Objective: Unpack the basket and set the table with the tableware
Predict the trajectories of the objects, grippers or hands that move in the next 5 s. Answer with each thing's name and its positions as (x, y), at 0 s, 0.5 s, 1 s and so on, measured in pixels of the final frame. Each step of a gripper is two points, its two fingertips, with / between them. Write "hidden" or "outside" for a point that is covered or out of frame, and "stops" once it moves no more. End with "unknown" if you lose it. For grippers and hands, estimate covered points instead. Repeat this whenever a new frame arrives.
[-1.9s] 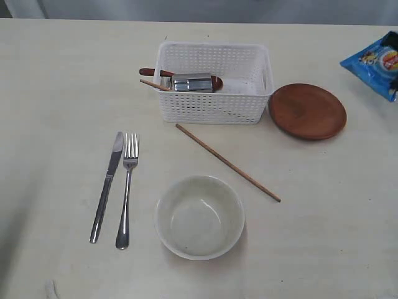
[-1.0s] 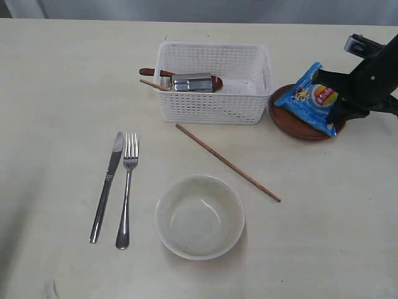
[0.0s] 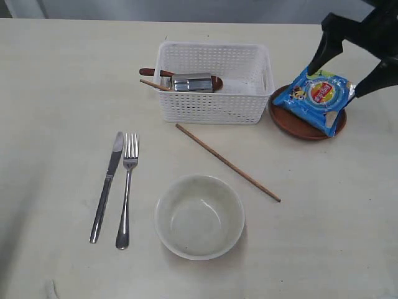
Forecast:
dark red wooden spoon: (183, 78) (183, 78) (183, 78) (183, 78) (183, 78) (183, 78) (183, 78) (183, 78) (183, 78) (183, 74) (183, 69)
robot's right gripper: (309, 73)/(352, 94) (271, 31)/(307, 58) (199, 32)/(224, 41) (184, 41)/(209, 41) (185, 45)/(208, 44) (182, 65)/(203, 57) (186, 67)/(206, 56) (182, 70)/(211, 55) (192, 63)/(226, 61) (176, 78)/(206, 83) (184, 71)/(189, 72)

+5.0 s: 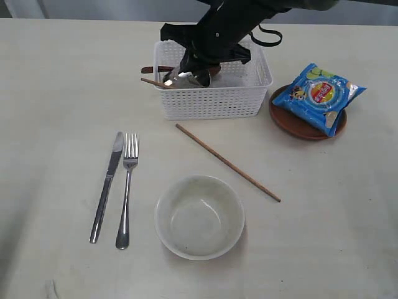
steel cup: (189, 77) (201, 64) (185, 45) (121, 47) (113, 64) (123, 82) (126, 92) (125, 98) (121, 99) stops
dark red wooden spoon: (183, 69) (182, 60) (183, 80) stops
robot's right gripper: (184, 71)/(189, 72) (189, 52)/(192, 52) (171, 34)/(174, 34) (101, 29)/(105, 28) (88, 71)/(90, 70) (105, 88)/(108, 86) (103, 95)/(105, 93) (93, 110)/(123, 91) (86, 87)/(124, 66) (106, 20)/(110, 17) (193, 33)/(193, 33)

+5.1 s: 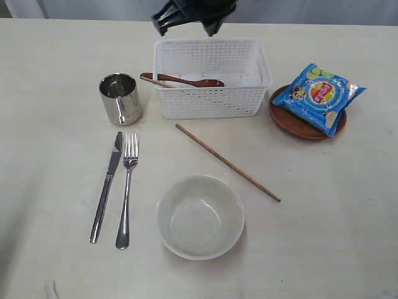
robot's right gripper: (212, 32)/(212, 32) (277, 64)/(277, 64) (240, 74)/(241, 74) (231, 56)/(231, 56) (207, 35)/(207, 35) (198, 47)/(210, 40) (178, 58)/(195, 47) (175, 70)/(194, 56) (178, 83)/(196, 64) (175, 95)/(189, 76) (188, 85)/(190, 81)

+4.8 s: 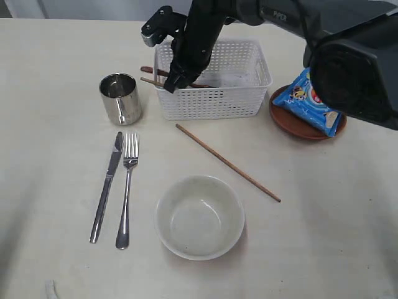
dark red wooden spoon: (182, 80) (197, 76) (215, 67) (220, 70) (223, 54) (219, 90) (213, 123) (196, 145) (179, 167) (177, 173) (180, 181)
white plastic basket: (212, 80) (224, 76) (226, 73) (223, 75) stops
wooden chopstick: (189, 93) (203, 80) (206, 76) (203, 82) stops
robot's right gripper: (178, 88)/(185, 80) (196, 83)/(198, 80) (204, 71)/(206, 67) (214, 73)/(215, 69) (217, 59)/(219, 54) (203, 26)/(208, 22) (201, 151)/(205, 145) (172, 173)/(176, 168) (168, 170)/(172, 165) (171, 174)/(176, 169) (172, 181)/(177, 176)

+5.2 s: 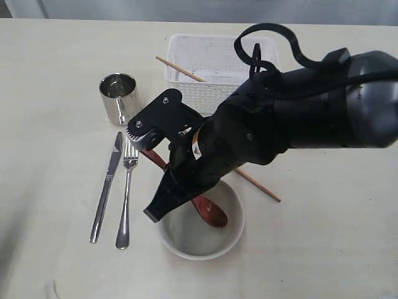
dark red wooden spoon: (182, 185) (183, 184) (173, 204) (174, 206) (174, 206) (174, 206) (174, 206) (174, 206) (174, 204) (176, 199) (181, 184)
white bowl: (200, 217) (200, 217) (200, 217) (200, 217) (200, 217) (200, 217) (200, 217) (200, 217) (200, 216) (202, 210) (207, 190)
robot's right gripper: (174, 183)/(179, 179) (175, 181)/(180, 177) (169, 192)/(189, 170) (177, 170)/(191, 154) (204, 198)/(204, 198) (194, 266)/(194, 266) outside outside (186, 297)/(186, 297) (189, 262)/(189, 262) (189, 229)/(189, 229)

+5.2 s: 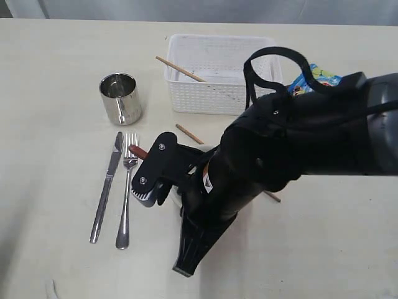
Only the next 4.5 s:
wooden chopstick: (228, 163) (228, 163) (228, 163) (228, 163) (228, 163) (228, 163) (228, 164) (237, 154) (245, 138) (233, 147)
robot's right gripper: (191, 223)/(191, 223) (174, 184)/(174, 184) (245, 118)/(245, 118) (278, 133)/(278, 133) (286, 174)/(286, 174) (265, 202)/(282, 180) (266, 204)/(275, 192) (272, 194)/(274, 193) (288, 169)/(290, 167) (285, 173)/(287, 172)

